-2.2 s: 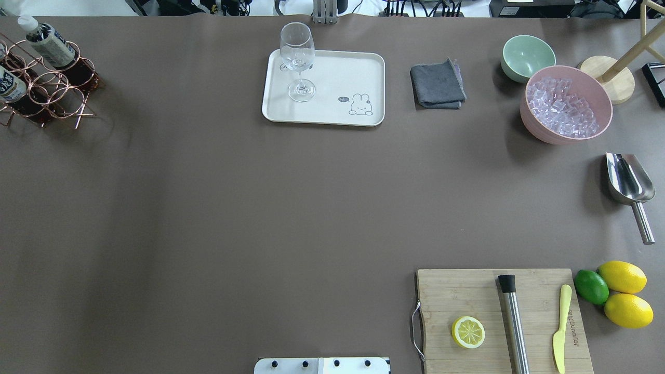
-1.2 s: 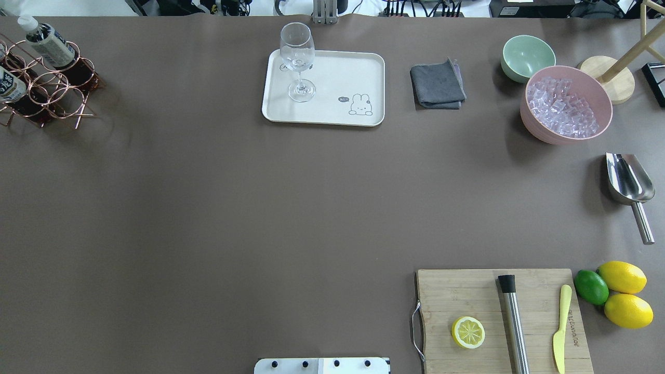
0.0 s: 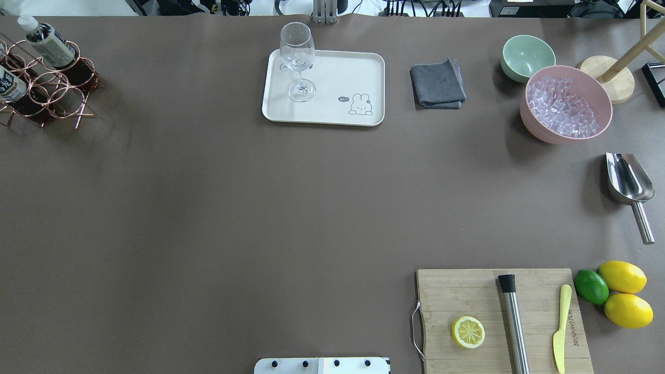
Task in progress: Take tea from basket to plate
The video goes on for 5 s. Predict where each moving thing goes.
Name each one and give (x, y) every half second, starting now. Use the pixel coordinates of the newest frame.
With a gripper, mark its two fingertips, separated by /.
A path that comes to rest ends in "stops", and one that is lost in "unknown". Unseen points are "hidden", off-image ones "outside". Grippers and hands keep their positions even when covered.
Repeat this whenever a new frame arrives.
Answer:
copper wire basket: (31, 81) (31, 81) (31, 81) (31, 81) (30, 83) (29, 83) (53, 84) (103, 113) (189, 150) (254, 174) (285, 181)
tea bottle: (59, 54) (59, 54) (59, 54) (59, 54) (58, 56) (59, 57) (92, 56) (154, 84) (236, 119) (299, 145) (330, 156)
tea bottle: (13, 89) (13, 89) (13, 89) (13, 89) (12, 91) (11, 92) (40, 92) (98, 121) (185, 159) (252, 186) (284, 196)
tea bottle: hidden hidden hidden hidden hidden hidden (13, 59) (63, 80) (148, 119) (215, 146) (247, 155)
left gripper: outside outside outside outside outside outside outside outside outside (208, 107)/(209, 94) (259, 127)/(259, 115)

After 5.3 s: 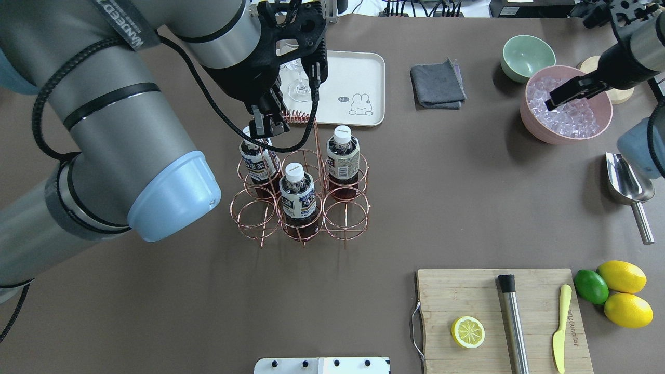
copper wire basket: (299, 187) (310, 178) (311, 179) (311, 180) (309, 182) (308, 183) (307, 185) (309, 184) stops
tea bottle: (343, 162) (351, 154) (352, 156) (353, 158) (352, 160) (350, 162) (348, 163) (347, 161) (347, 158) (349, 144) (354, 123)
tea bottle: (298, 202) (308, 192) (309, 193) (309, 195) (308, 197) (307, 199) (306, 200) (308, 199) (311, 198) stops
tea bottle: (260, 162) (269, 153) (271, 154) (272, 155) (270, 157) (268, 159) (266, 161) stops
left gripper: (274, 127)/(274, 114) (287, 132)/(287, 119) stops
right gripper: (547, 107)/(551, 95) (485, 98)/(491, 87) (429, 118)/(433, 105) (374, 139)/(374, 126) (353, 148)/(357, 133) (342, 153)/(352, 136) (332, 157)/(347, 138) (334, 151)/(346, 136) (337, 145)/(346, 133) (339, 128)/(347, 116) (346, 101)/(353, 88)

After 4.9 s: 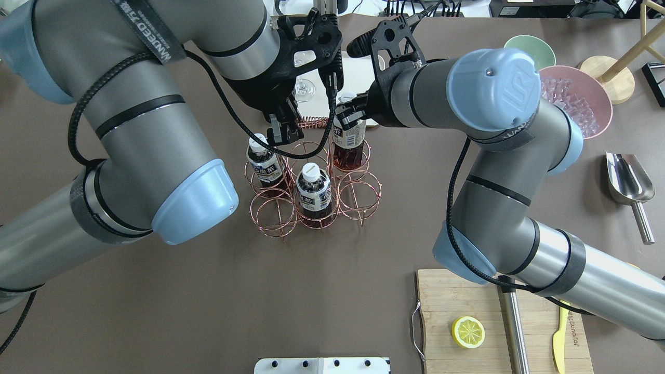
copper wire basket: (314, 182) (312, 183) (310, 184) (309, 180) (297, 161) (256, 135) (191, 111) (114, 93) (55, 88) (32, 89) (25, 91)
tea bottle: (349, 133) (365, 101) (380, 68) (390, 35) (380, 21) (369, 32) (363, 51) (359, 64) stops
tea bottle: (314, 195) (311, 197) (309, 198) (308, 195) (295, 174) (253, 146) (188, 120) (105, 101) (38, 94) (14, 95) (7, 98)
tea bottle: (266, 165) (266, 164) (266, 163) (266, 158) (254, 137) (212, 111) (148, 82) (70, 60) hidden hidden hidden
left gripper: (288, 133)/(288, 121) (287, 133)/(287, 121) (287, 133)/(287, 121) (282, 127)/(282, 115) (261, 102)/(261, 90) (208, 70)/(208, 58) (123, 36)/(125, 24) outside outside outside outside
right gripper: (340, 114)/(347, 102) (360, 69)/(366, 56) (379, 25)/(385, 13) (394, 4)/(400, 0) outside outside (348, 39)/(355, 29) (347, 44)/(355, 33) (339, 49)/(356, 32) outside outside

